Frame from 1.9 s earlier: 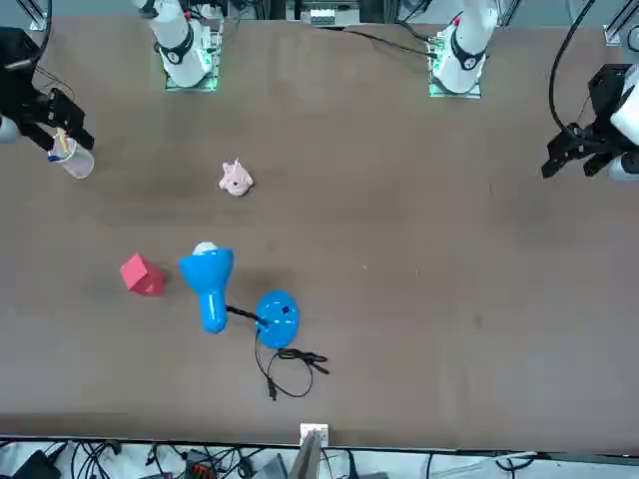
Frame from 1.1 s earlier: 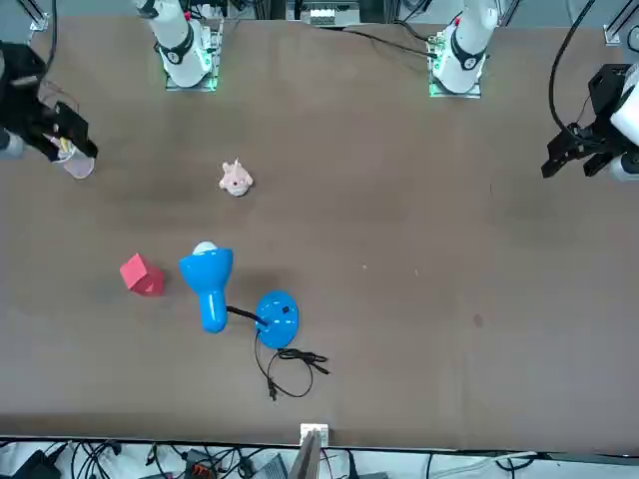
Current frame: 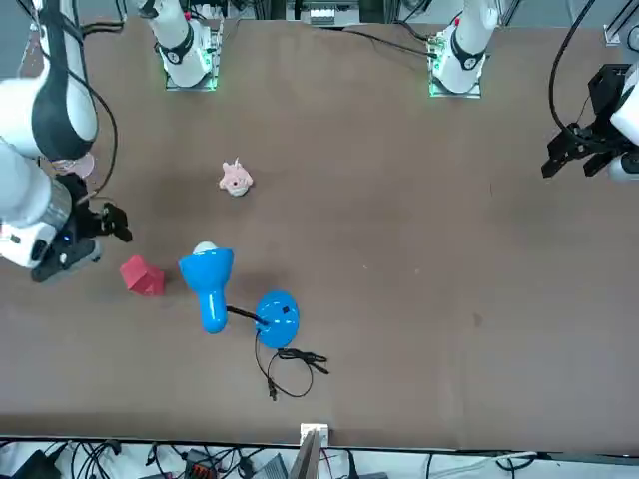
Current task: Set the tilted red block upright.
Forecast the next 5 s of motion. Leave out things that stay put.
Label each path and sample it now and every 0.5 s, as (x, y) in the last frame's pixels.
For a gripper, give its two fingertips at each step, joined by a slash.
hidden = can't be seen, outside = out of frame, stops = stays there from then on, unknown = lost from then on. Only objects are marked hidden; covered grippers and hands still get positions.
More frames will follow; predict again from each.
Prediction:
left gripper: (97, 255)/(131, 239) (107, 274)/(136, 252) (111, 280)/(138, 257) (115, 286)/(141, 262) (120, 287)/(145, 263) (123, 286)/(148, 263) (125, 286)/(149, 263) (126, 286)/(150, 263) (127, 287)/(151, 264) (123, 284)/(149, 266) (117, 276)/(147, 269)

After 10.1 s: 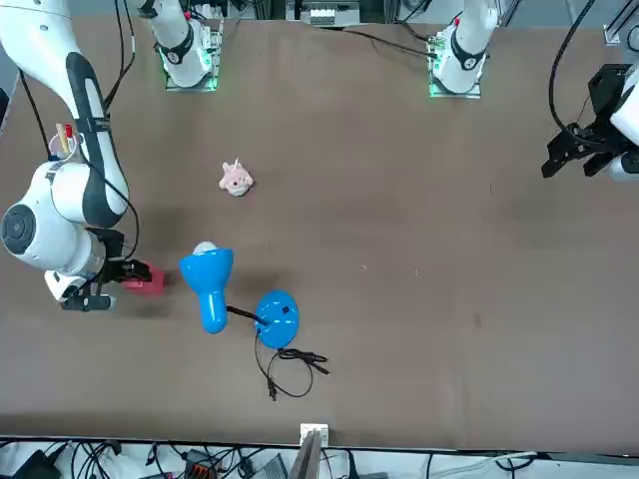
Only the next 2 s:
left gripper: (121, 279)/(151, 279) (114, 283)/(144, 281) (95, 278)/(128, 275) (70, 252)/(108, 248) (55, 237)/(95, 233)

